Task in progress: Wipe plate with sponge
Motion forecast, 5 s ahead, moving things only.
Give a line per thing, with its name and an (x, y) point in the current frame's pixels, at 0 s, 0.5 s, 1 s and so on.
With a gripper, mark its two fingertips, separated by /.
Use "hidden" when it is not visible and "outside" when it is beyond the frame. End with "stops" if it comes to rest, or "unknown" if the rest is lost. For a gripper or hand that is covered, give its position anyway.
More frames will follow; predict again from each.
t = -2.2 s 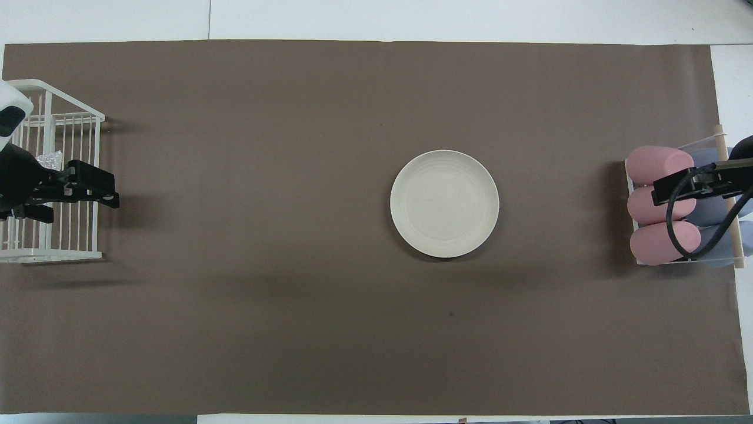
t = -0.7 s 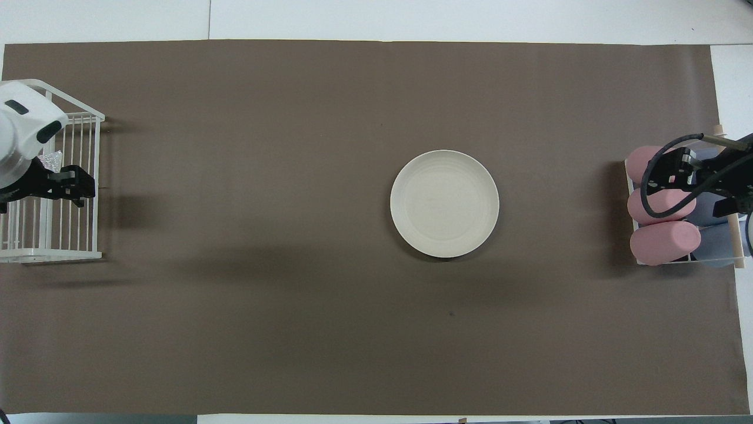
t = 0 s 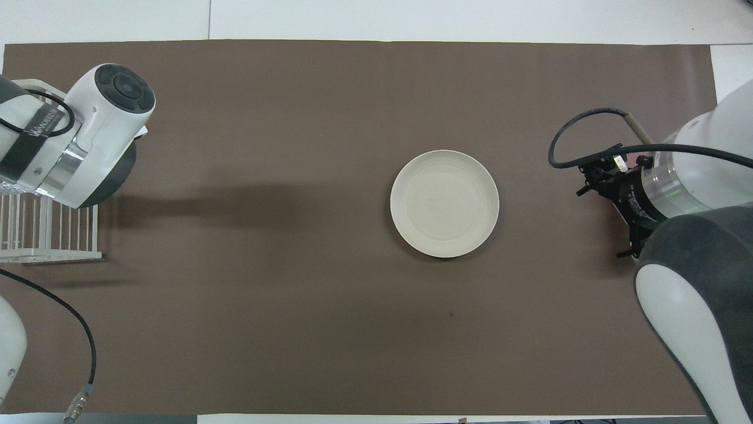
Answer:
silver mesh sponge: hidden (26, 177) (22, 178) (19, 185) (48, 205) (141, 209) (213, 225) (275, 250) (306, 260) stops
robot's left gripper: (77, 179)/(16, 164) (78, 176)/(22, 161) (50, 172)/(45, 170) (32, 167)/(29, 167) (57, 183)/(53, 183) (131, 177)/(129, 179) (202, 199)/(201, 202) (258, 222)/(258, 224) (292, 240)/(293, 242) stops
robot's right gripper: (621, 249)/(583, 193) (607, 255)/(574, 197) (574, 259)/(550, 198) (536, 267)/(516, 202) (484, 253)/(468, 187) (431, 263)/(420, 197) (409, 272)/(396, 206) (396, 278)/(386, 218) (361, 294)/(355, 232) (326, 290)/(325, 229) (322, 288)/(321, 232)

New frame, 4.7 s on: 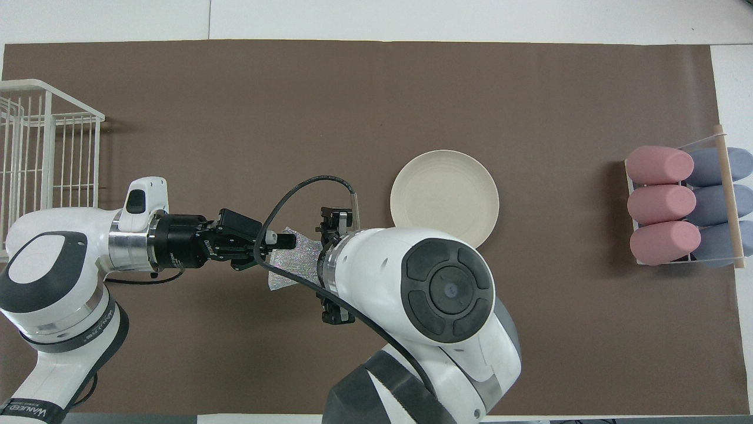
silver mesh sponge: (309, 260) (308, 260) (311, 256) (329, 246) (389, 233) (416, 228) (433, 222) (452, 214) (444, 218) (430, 225) (438, 222)
robot's left gripper: (293, 240)/(293, 242) (292, 241)/(292, 242) (291, 241)/(291, 243) (284, 230)/(289, 254) (279, 239)/(275, 267) (251, 258)/(228, 273) (189, 253)/(151, 260) (159, 255)/(112, 256) stops
robot's right gripper: (323, 290)/(322, 231) (320, 278)/(319, 241) (319, 260)/(319, 252) (336, 247)/(336, 240) (391, 224)/(390, 219) (425, 226)/(423, 221) (441, 215)/(439, 211) (462, 206)/(460, 202) (460, 207)/(458, 203) (431, 220)/(429, 216) (465, 204)/(463, 200)

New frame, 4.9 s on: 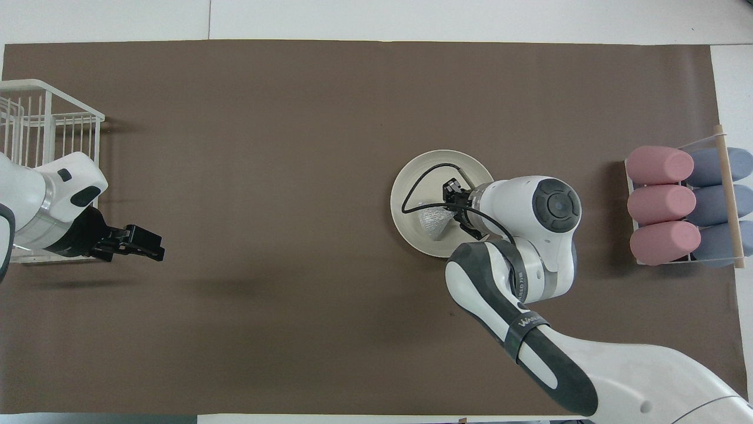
silver mesh sponge: (441, 220) (429, 226) (417, 232) (413, 229) (405, 215) (378, 225) (344, 223) (339, 223) (340, 222) (344, 221) (347, 222)
robot's left gripper: (158, 254)/(110, 256) (160, 254)/(112, 256) (161, 254)/(113, 255) (161, 254)/(113, 255) (178, 248)/(134, 256) (208, 221)/(187, 247) (245, 211)/(244, 246) (285, 203)/(286, 241) (308, 204)/(307, 235) (322, 208)/(320, 220) (327, 213)/(326, 215)
robot's right gripper: (449, 210)/(447, 207) (471, 202)/(468, 198) (423, 225)/(421, 221) (422, 225)/(420, 220) (418, 208)/(415, 202) (388, 225)/(385, 219) (359, 224)/(358, 217) (353, 225)/(352, 218) (354, 224)/(353, 217) (357, 221)/(356, 214) (361, 220)/(359, 211)

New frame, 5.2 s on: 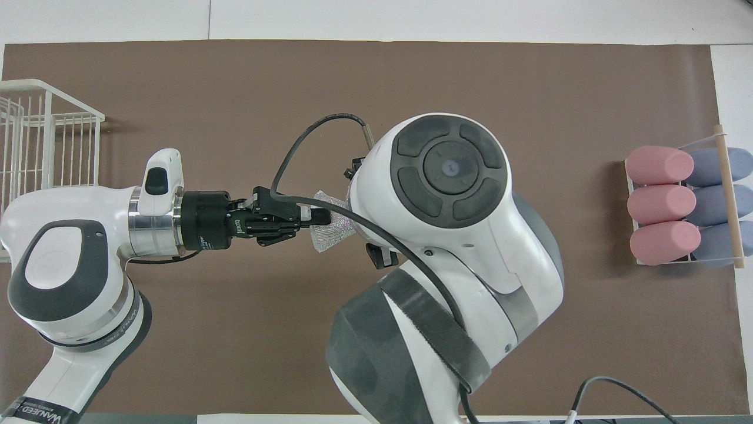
silver mesh sponge: (348, 223) (349, 230) (304, 248) (201, 243) (142, 243) hidden hidden hidden hidden hidden hidden
robot's left gripper: (327, 214)/(327, 215) (324, 223)/(323, 224) (284, 240)/(282, 241) (188, 226)/(186, 227) (88, 218)/(85, 219) (4, 176)/(0, 175) outside (17, 178)/(14, 178) (48, 181)/(10, 181) (75, 182)/(11, 186) (97, 177)/(33, 194)
robot's right gripper: (367, 228)/(362, 207) (436, 223)/(402, 173) (582, 178)/(531, 147) (649, 171)/(592, 159) (699, 178)/(634, 179) (700, 183)/(634, 186) (706, 210)/(641, 212) (735, 200)/(671, 204) (731, 200)/(668, 205) (733, 204)/(670, 207) (735, 198)/(671, 201)

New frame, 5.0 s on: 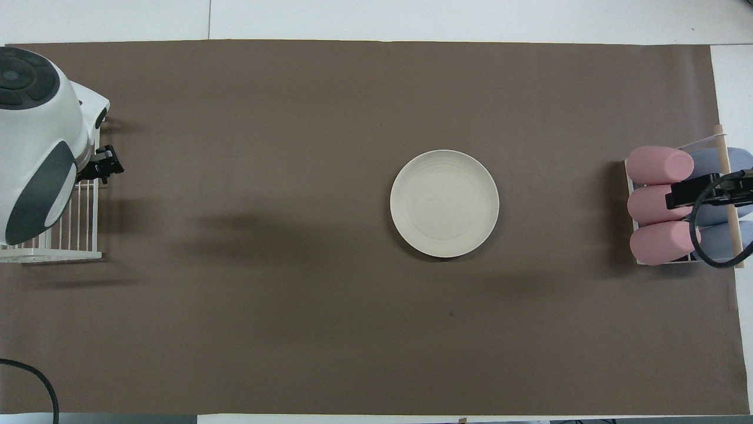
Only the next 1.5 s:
robot's left gripper: (97, 178)/(34, 194) (92, 213)/(25, 229) (80, 204)/(13, 220) (106, 199)/(43, 214)

